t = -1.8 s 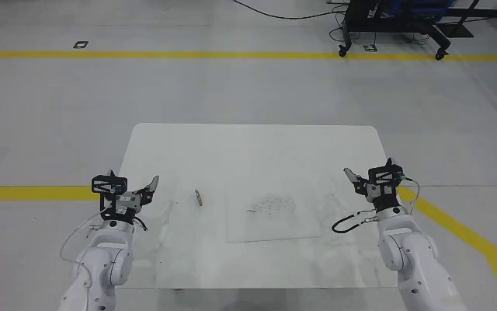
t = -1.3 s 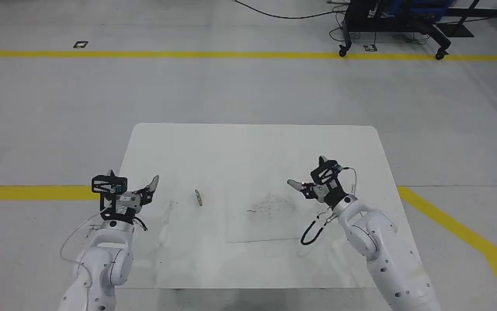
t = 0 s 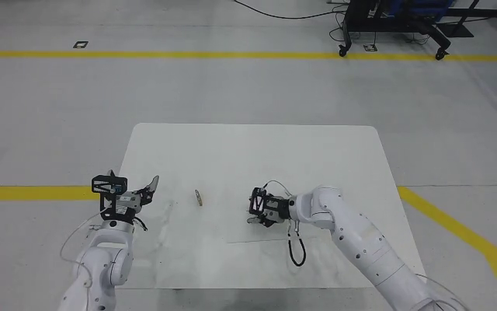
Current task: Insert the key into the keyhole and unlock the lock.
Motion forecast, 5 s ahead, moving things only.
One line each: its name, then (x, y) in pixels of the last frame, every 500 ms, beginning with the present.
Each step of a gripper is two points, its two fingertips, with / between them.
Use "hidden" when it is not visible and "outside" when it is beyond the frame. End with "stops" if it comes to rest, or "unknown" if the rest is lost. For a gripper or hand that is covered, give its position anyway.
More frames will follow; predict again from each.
small metal key: (251, 211) hidden (254, 200) (250, 192) (247, 185) (247, 183) (246, 180) (246, 180) (245, 183) (248, 180) (252, 176)
robot's left gripper: (113, 173)/(162, 179) (113, 173)/(162, 179) (113, 173)/(162, 179) (112, 173)/(162, 179) (120, 172)/(166, 177) (202, 174)/(200, 169) (204, 178)/(200, 169) (204, 178)/(200, 169) (204, 177)/(200, 169) (220, 181)/(224, 198) (218, 163)/(248, 201)
robot's right gripper: (248, 225)/(252, 200) (247, 209)/(247, 209) (252, 199)/(252, 199) (248, 187)/(248, 187) (246, 186)/(246, 185) (241, 176)/(241, 176) (246, 172)/(246, 172) (246, 172)/(246, 172) (246, 172)/(246, 172) (251, 170)/(251, 170) (255, 168)/(255, 168)

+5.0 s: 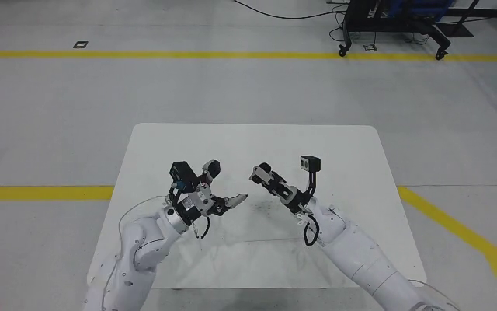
small metal key: (252, 176) (251, 176) (250, 175) (250, 173) (249, 172) (246, 173) (237, 178) (233, 180) (232, 179) (219, 161) (222, 183)
robot's left gripper: (218, 163)/(248, 201) (217, 160)/(251, 199) (217, 155)/(248, 186) (213, 150)/(249, 182) (199, 145)/(237, 171) (200, 160)/(195, 162) (226, 178)/(228, 185) (231, 177)/(234, 182) (233, 176)/(233, 176) (211, 156)/(211, 156) (218, 179)/(218, 179)
robot's right gripper: (255, 168)/(255, 168) (253, 167)/(253, 167) (251, 167)/(251, 167) (250, 168)/(250, 168) (254, 167)/(254, 167) (248, 170)/(248, 170) (236, 176)/(236, 176) (235, 176)/(234, 176) (234, 177)/(234, 177) (243, 182)/(232, 176) (247, 189)/(238, 187)

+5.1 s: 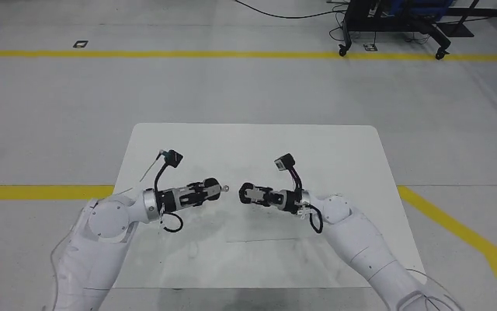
small metal key: (224, 189) (234, 201) (235, 202) (236, 201) (273, 178) stops
brass padlock: hidden hidden hidden hidden (199, 197) (199, 197) (199, 197) (199, 197) (199, 197) (201, 196) (212, 193)
robot's left gripper: (222, 188)/(222, 188) (234, 199)/(234, 199) (235, 201)/(235, 202) (230, 193)/(234, 197) (170, 167)/(204, 180) (178, 187)/(216, 203) (189, 191)/(210, 199) (200, 192)/(202, 193) (199, 192)/(200, 193) (198, 195)/(199, 196) (201, 197)/(201, 197)
robot's right gripper: (247, 193)/(241, 192) (235, 207)/(234, 206) (236, 203)/(235, 202) (238, 201)/(238, 201) (276, 178)/(276, 178) stops

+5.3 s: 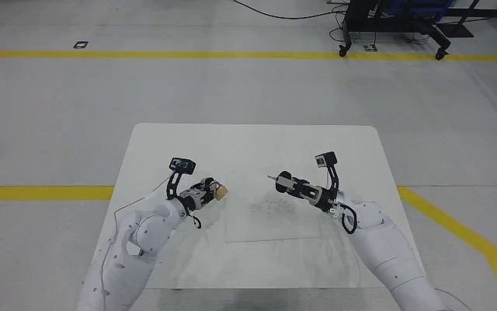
small metal key: (273, 178) (266, 178) (254, 178) (249, 177) (248, 174) (246, 168) (242, 171) (242, 170) (241, 169) stops
brass padlock: (219, 190) (223, 177) (222, 168) (225, 162) (229, 161) stops
robot's left gripper: (218, 184)/(218, 184) (222, 176)/(222, 176) (224, 164)/(224, 164) (231, 150)/(231, 149) (231, 154)/(231, 154) (233, 157)/(233, 157) (232, 155)/(232, 155) (232, 155)/(232, 155) (229, 154)/(229, 153) (232, 155)/(232, 155) (233, 156)/(233, 156)
robot's right gripper: (276, 178)/(276, 178) (272, 179)/(272, 179) (256, 178)/(256, 178) (250, 176)/(250, 176) (247, 175)/(247, 175) (245, 168)/(245, 168) (244, 171)/(244, 171) (246, 167)/(246, 167) (243, 170)/(243, 170) (242, 168)/(242, 168) (241, 166)/(241, 166)

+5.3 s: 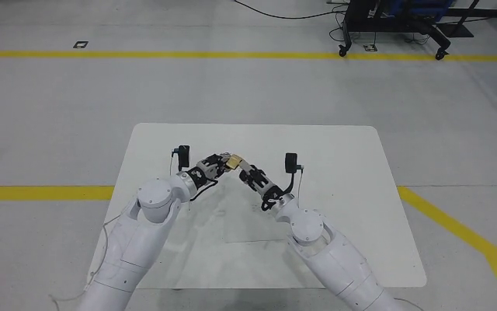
robot's left gripper: (231, 155)/(231, 155) (229, 153)/(229, 153) (237, 165)/(237, 164) (240, 165)/(240, 165) (233, 153)/(233, 152) (235, 154)/(235, 153) (238, 157)/(238, 156) (235, 150)/(235, 149) stops
robot's right gripper: (240, 160)/(244, 169) (244, 154)/(251, 174) (269, 145)/(248, 166) (257, 146)/(242, 165) (245, 164)/(229, 200) (242, 163)/(232, 180) (238, 169)/(238, 170) (246, 163)/(246, 163) (254, 158)/(254, 158) (273, 148)/(251, 175) (248, 168)/(264, 167)

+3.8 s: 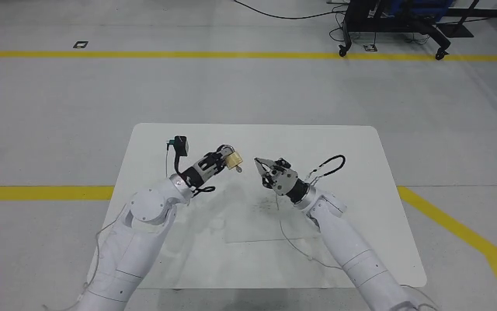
small metal key: (238, 169) (239, 169) (240, 169) (241, 170) (240, 171) (239, 172) (244, 170) (243, 173) (247, 187) (252, 203) (256, 212)
brass padlock: (232, 158) (233, 158) (234, 158) (235, 159) (235, 160) (235, 160) (238, 159) (237, 162) (243, 175) (250, 192) (254, 201)
robot's left gripper: (233, 148)/(233, 147) (234, 149)/(234, 149) (233, 149)/(233, 148) (235, 150)/(235, 149) (237, 152)/(237, 152) (237, 152)/(237, 152) (236, 151)/(236, 151) (236, 150)/(236, 150) (259, 183)/(259, 183) (247, 197)/(262, 195) (228, 159)/(254, 156)
robot's right gripper: (255, 157)/(255, 157) (266, 151)/(251, 170) (268, 150)/(256, 169) (239, 179)/(258, 168) (230, 184)/(257, 166) (238, 172)/(240, 171) (242, 169)/(243, 169) (244, 170)/(267, 161) (283, 155)/(307, 150) stops

